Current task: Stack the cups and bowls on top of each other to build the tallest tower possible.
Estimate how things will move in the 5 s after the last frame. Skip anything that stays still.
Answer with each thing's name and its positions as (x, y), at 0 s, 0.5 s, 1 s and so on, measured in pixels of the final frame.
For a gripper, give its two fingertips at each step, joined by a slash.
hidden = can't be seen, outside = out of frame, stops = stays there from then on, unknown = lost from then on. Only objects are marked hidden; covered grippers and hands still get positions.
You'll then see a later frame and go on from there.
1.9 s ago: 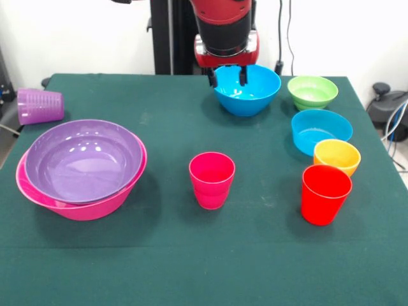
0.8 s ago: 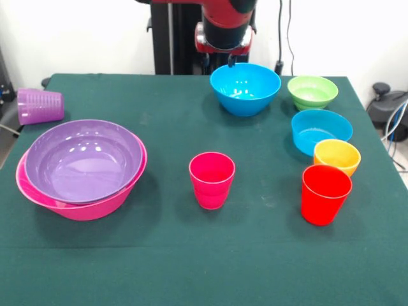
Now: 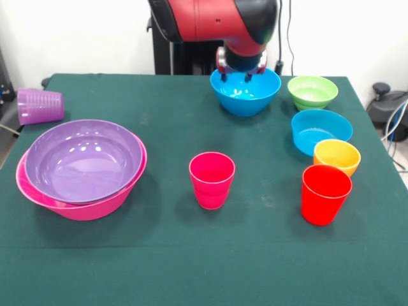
large blue bowl: (245, 89) (238, 85) (233, 83) (233, 83) (233, 83) (229, 84) (226, 85) (224, 85) (221, 85) (218, 86) (217, 87)
gripper: (246, 80)/(229, 80) (243, 81)/(227, 80) (235, 79)/(219, 77) (233, 79)/(216, 77) (230, 82)/(212, 80) (226, 89)/(209, 87) (224, 92)/(207, 90) (222, 91)/(205, 90) (220, 91)/(203, 89) (218, 91)/(200, 89) (215, 91)/(197, 88)

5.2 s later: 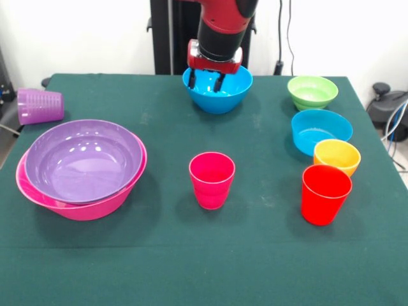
large blue bowl: (217, 87) (217, 87) (217, 87) (218, 87) (220, 87) (224, 85) (226, 85) (228, 84) (225, 85) (221, 86) (228, 90)
gripper: (215, 90)/(197, 88) (213, 90)/(195, 88) (209, 89)/(190, 86) (207, 89)/(189, 87) (208, 90)/(190, 88) (209, 90)/(191, 88) (208, 90)/(191, 88) (201, 90)/(198, 90) (199, 93)/(196, 93) (196, 97)/(193, 97) (201, 97)/(201, 97)

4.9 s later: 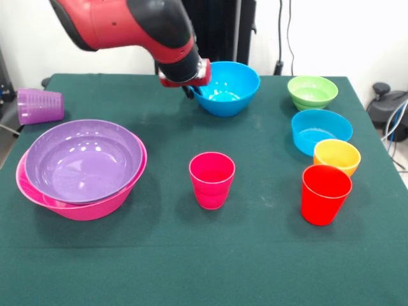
large blue bowl: (224, 88) (242, 98) (245, 97) (245, 97) (247, 97) (243, 96) (235, 84) (228, 70) (221, 66) (211, 71) (190, 80)
gripper: (199, 97)/(198, 97) (213, 97)/(213, 97) (221, 94)/(221, 94) (218, 99)/(218, 99) (218, 104)/(218, 104) (215, 104)/(215, 104) (201, 95)/(201, 95) (195, 76)/(195, 76) (189, 73)/(189, 73) (172, 77)/(172, 77) (148, 84)/(148, 84)

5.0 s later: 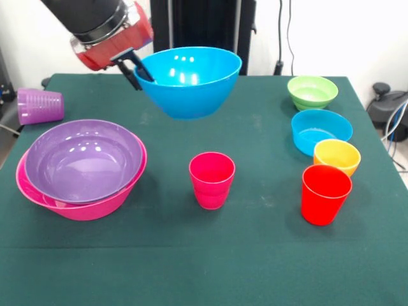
large blue bowl: (188, 81) (155, 94) (123, 105) (111, 114) (107, 121) (105, 126) (94, 132) (80, 136) (65, 135) (58, 136) (54, 137)
gripper: (144, 85)/(144, 85) (108, 93)/(108, 93) (81, 105)/(81, 105) (70, 116)/(70, 116) (71, 123)/(71, 123) (69, 128)/(69, 128) (58, 133)/(58, 133) (43, 137)/(43, 137) (28, 135)/(28, 135) (19, 137)/(19, 137) (17, 136)/(17, 136)

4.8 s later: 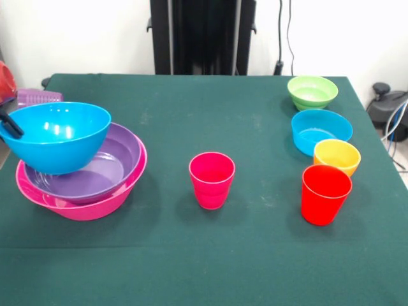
large blue bowl: (54, 137) (52, 136) (52, 136) (54, 133) (58, 130) (61, 128) (62, 127) (63, 127) (63, 127) (65, 128) (69, 130)
gripper: (18, 136)/(18, 136) (17, 136)/(17, 136) (17, 135)/(17, 135) (20, 132)/(20, 132) (24, 130)/(24, 130) (28, 128)/(28, 128) (28, 128)/(28, 128) (29, 127)/(29, 127) (30, 127)/(30, 127) (32, 128)/(32, 128) (38, 131)/(38, 131)

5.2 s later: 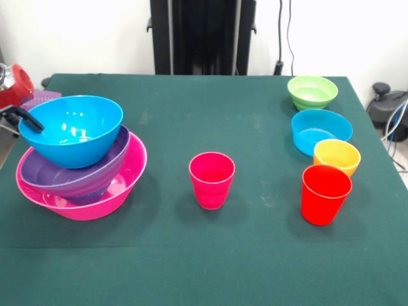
gripper: (39, 131)/(39, 131) (40, 132)/(40, 132) (41, 132)/(41, 132) (41, 132)/(41, 132) (43, 133)/(43, 133) (46, 132)/(46, 132) (46, 132)/(46, 132) (46, 132)/(46, 132) (46, 132)/(46, 132) (46, 132)/(46, 132) (49, 131)/(44, 134)

